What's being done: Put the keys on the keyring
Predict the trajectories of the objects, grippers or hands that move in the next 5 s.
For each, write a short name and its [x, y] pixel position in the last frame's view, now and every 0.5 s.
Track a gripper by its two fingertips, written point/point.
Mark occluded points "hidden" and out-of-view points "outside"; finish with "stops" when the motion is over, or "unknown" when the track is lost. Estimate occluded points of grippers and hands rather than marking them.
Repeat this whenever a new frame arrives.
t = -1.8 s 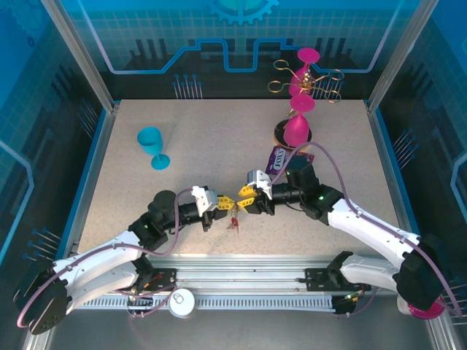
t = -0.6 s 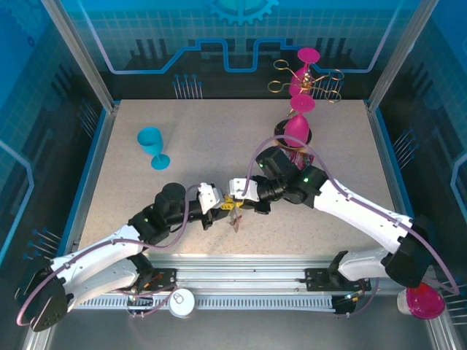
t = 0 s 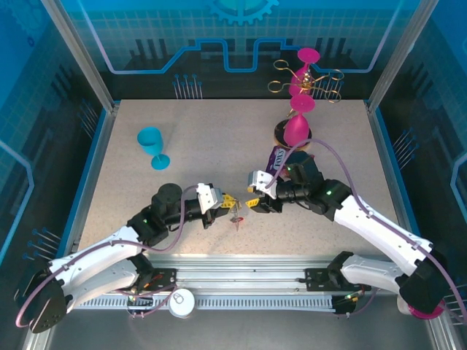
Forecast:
robot's right gripper: [247, 203]/[248, 192] [243, 201]/[243, 197] [242, 202]/[242, 201] [241, 204]/[241, 199] [242, 203]/[242, 199] [243, 201]/[243, 200] [239, 203]/[239, 203] [243, 206]/[243, 197] [240, 203]/[241, 196] [240, 202]/[240, 201] [238, 205]/[238, 204]

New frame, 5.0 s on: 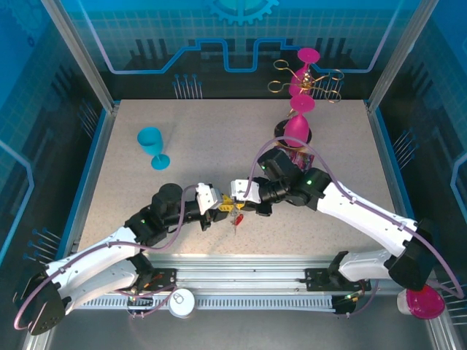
large gray metal keyring: [234, 216] [235, 217] [235, 213] [233, 209] [233, 208] [220, 210] [238, 209] [235, 213] stops
key with red tag: [239, 219] [239, 222] [239, 219] [237, 217] [237, 217] [201, 222] [244, 220] [233, 223] stops
robot's left gripper: [232, 203]/[234, 206] [234, 207]/[234, 207] [232, 201]/[232, 201] [231, 197]/[231, 197] [231, 196]/[231, 196] [233, 198]/[233, 198] stops
robot's right gripper: [238, 205]/[238, 204] [237, 206]/[237, 205] [245, 208]/[248, 192] [245, 215]/[247, 201] [236, 205]/[238, 197] [234, 206]/[234, 206] [242, 200]/[242, 200] [245, 199]/[245, 199] [244, 197]/[245, 196] [241, 209]/[241, 203] [244, 200]/[245, 195]

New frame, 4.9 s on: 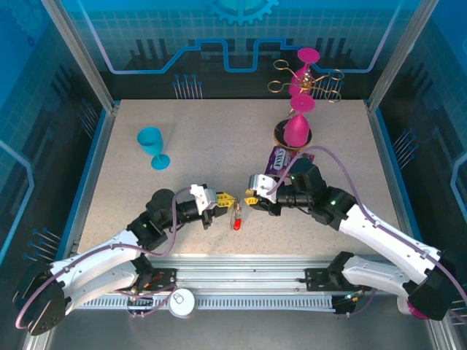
key with red tag: [237, 223] [237, 225] [236, 226] [234, 227] [235, 226] [235, 226] [233, 225] [226, 222] [238, 221] [238, 222] [233, 224]
robot's right gripper: [246, 199]/[247, 194] [239, 203]/[240, 198] [239, 201]/[239, 200] [239, 201]/[239, 201] [239, 203]/[239, 202] [246, 200]/[247, 191] [241, 199]/[241, 197] [238, 203]/[238, 194] [246, 208]/[248, 197] [238, 204]/[239, 201] [240, 198]/[241, 198]

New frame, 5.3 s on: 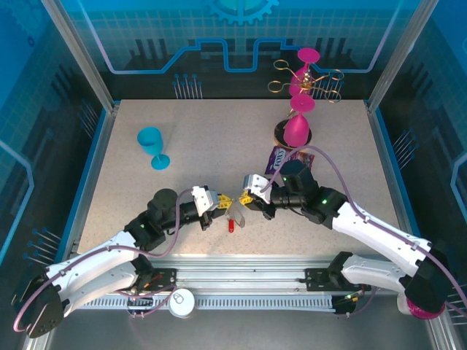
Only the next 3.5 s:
large gray metal keyring: [235, 213] [235, 206] [185, 209] [218, 204] [231, 202] stops
key with red tag: [231, 225] [242, 219] [163, 226] [211, 195] [231, 183] stops
key with yellow tag: [240, 201] [225, 196] [197, 198] [239, 205] [258, 209] stops
robot's left gripper: [231, 202]/[231, 202] [200, 176]/[220, 198] [150, 172]/[179, 175] [150, 174]/[179, 173] [143, 172]/[173, 172] [138, 174]/[165, 171] [152, 167]/[177, 167] [149, 163]/[174, 162]
robot's right gripper: [242, 200]/[242, 199] [226, 193]/[226, 192] [199, 197]/[199, 197] [249, 208]/[249, 208] [280, 197]/[283, 185] [304, 168]/[319, 163] [302, 160]/[318, 155] [300, 166]/[317, 162]

